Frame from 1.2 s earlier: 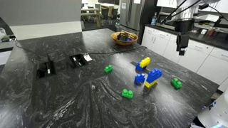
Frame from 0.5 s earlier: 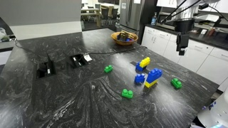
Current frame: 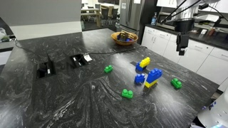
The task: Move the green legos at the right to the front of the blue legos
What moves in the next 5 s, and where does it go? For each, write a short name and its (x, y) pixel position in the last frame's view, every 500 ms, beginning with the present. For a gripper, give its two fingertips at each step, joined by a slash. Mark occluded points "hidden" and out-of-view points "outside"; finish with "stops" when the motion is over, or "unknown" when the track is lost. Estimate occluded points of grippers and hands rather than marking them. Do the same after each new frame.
gripper: (178, 51)/(181, 55) (178, 51)/(181, 55) (179, 52)/(181, 55) (186, 56)/(185, 60) (190, 58)/(188, 61) (190, 61)/(187, 64) (189, 69)/(182, 72) (189, 70)/(182, 72) (186, 74)/(179, 77) (184, 78)/(177, 82) (182, 79)/(174, 83)

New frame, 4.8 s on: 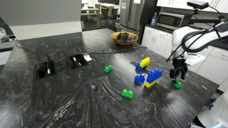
green lego block: (176, 83) (176, 83) (176, 84) (176, 81) (176, 70) (172, 61) (161, 55) (147, 53) (133, 56) (128, 63) (128, 68)
gripper: (182, 79)/(175, 83) (180, 81)/(174, 84) (178, 83)/(174, 84) (177, 80)/(174, 82) (179, 70)/(175, 71) (174, 61)/(170, 61) (164, 55)/(159, 55) (148, 53)/(144, 53) (133, 54)/(130, 54) (128, 64)/(124, 65) (131, 67)/(126, 69)

